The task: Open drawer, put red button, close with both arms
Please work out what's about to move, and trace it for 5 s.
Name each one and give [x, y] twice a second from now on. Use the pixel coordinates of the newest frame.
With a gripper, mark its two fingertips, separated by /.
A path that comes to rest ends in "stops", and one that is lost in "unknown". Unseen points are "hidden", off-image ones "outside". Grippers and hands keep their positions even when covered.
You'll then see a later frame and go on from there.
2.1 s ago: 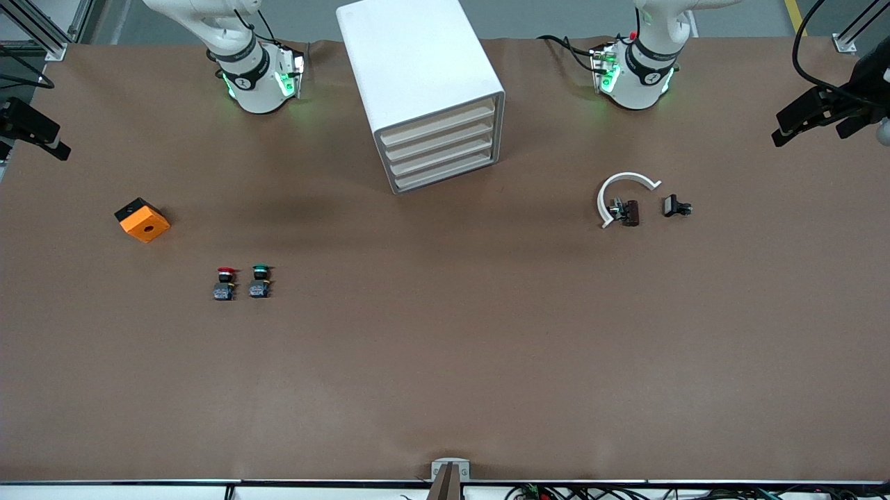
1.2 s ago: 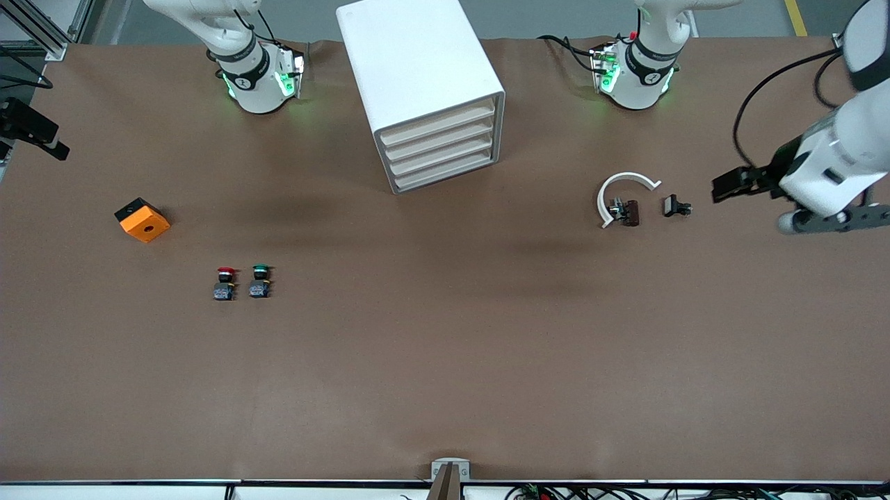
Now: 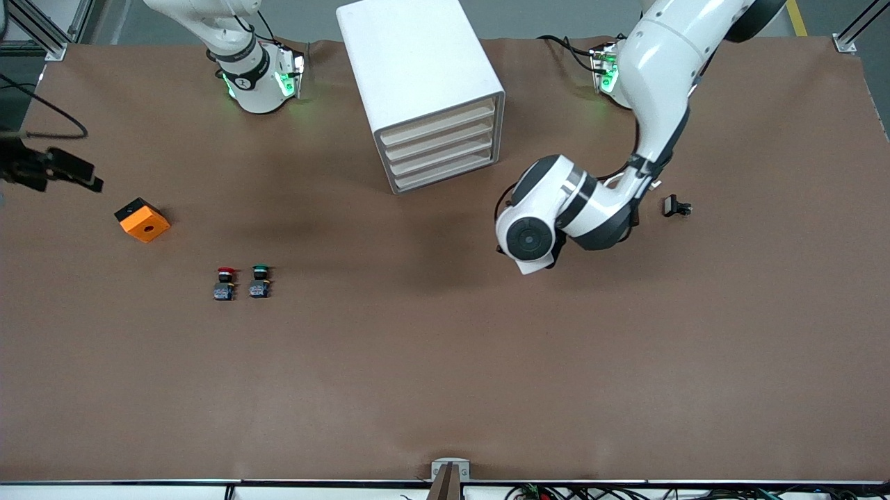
red push button: [224, 283] [224, 283] [224, 283] [224, 283] [224, 283] [224, 283] [224, 283] [224, 284] [233, 261] [321, 202] [405, 157]
white cabinet drawer: [426, 106] [426, 106] [426, 106] [426, 106] [426, 106] [430, 115] [437, 130] [445, 149] [450, 161] stops
robot's left gripper: [505, 234]/[518, 198] [464, 208]/[468, 172] [448, 190]/[443, 159] [445, 162]/[443, 143] [438, 151]/[437, 138] [438, 147]/[437, 143] [449, 170]/[448, 166] [459, 192]/[459, 188] [465, 203]/[465, 198] [481, 238]/[478, 210] [511, 273]/[509, 236]
robot's right gripper: [47, 186]/[99, 187] [68, 214]/[117, 215] [122, 255]/[164, 256] [168, 276]/[207, 277] [187, 288]/[224, 290] [198, 288]/[233, 289] [206, 285]/[239, 286] [217, 289]/[232, 291] [219, 272]/[236, 276] [315, 199]/[332, 207] [406, 154]/[421, 164]

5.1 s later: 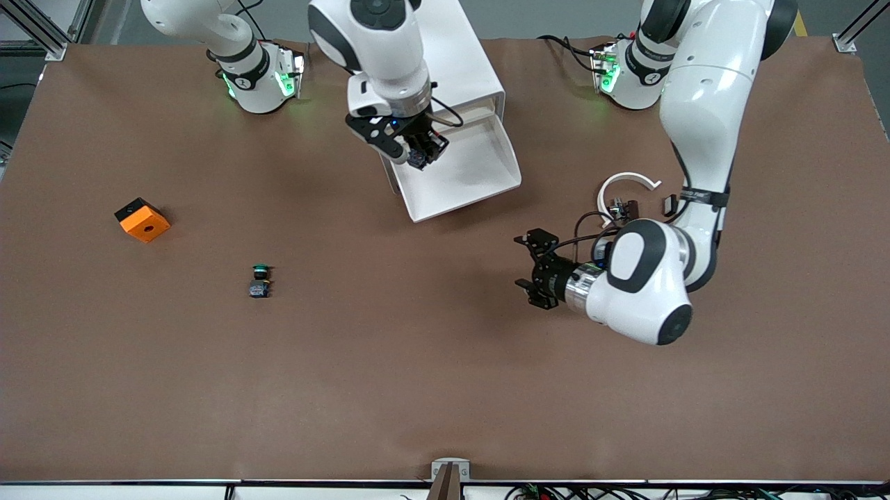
red push button: [421, 149] [433, 155] [445, 162] [448, 165] [448, 166] [448, 166] [439, 147] [432, 132] hidden hidden hidden
white cabinet drawer: [451, 164] [451, 164] [451, 164] [451, 164] [451, 164] [451, 164] [442, 143] [432, 119] [426, 106] stops
robot's left gripper: [517, 278]/[516, 239] [546, 288]/[558, 247] [533, 287]/[557, 256] [497, 265]/[528, 244] [481, 238]/[515, 223] [466, 221]/[500, 209] [442, 190]/[477, 179] [424, 163]/[458, 152] [421, 160]/[455, 148] [473, 227]/[507, 207] [583, 274]/[620, 248]
robot's right gripper: [415, 149]/[430, 160] [437, 154]/[450, 165] [443, 163]/[455, 174] [443, 164]/[455, 175] [441, 158]/[467, 183] [411, 176]/[444, 200] [326, 211]/[369, 230] [227, 234]/[276, 244] [112, 248]/[165, 247] [62, 238]/[119, 235] [37, 205]/[99, 204]

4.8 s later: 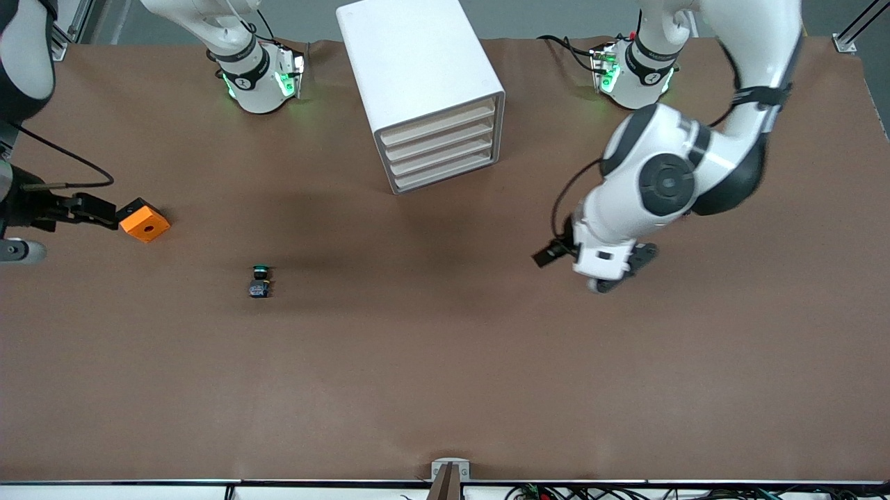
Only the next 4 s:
robot's left gripper: [541, 257]/[576, 233] [638, 281]/[682, 259] [739, 227]/[795, 215] [759, 162]/[819, 159] [740, 137]/[800, 136] [742, 140]/[803, 140] stops
robot's right gripper: [56, 226]/[115, 225] [22, 176]/[83, 179] [37, 170]/[93, 173] [36, 160]/[92, 163] [34, 158]/[90, 161] stops

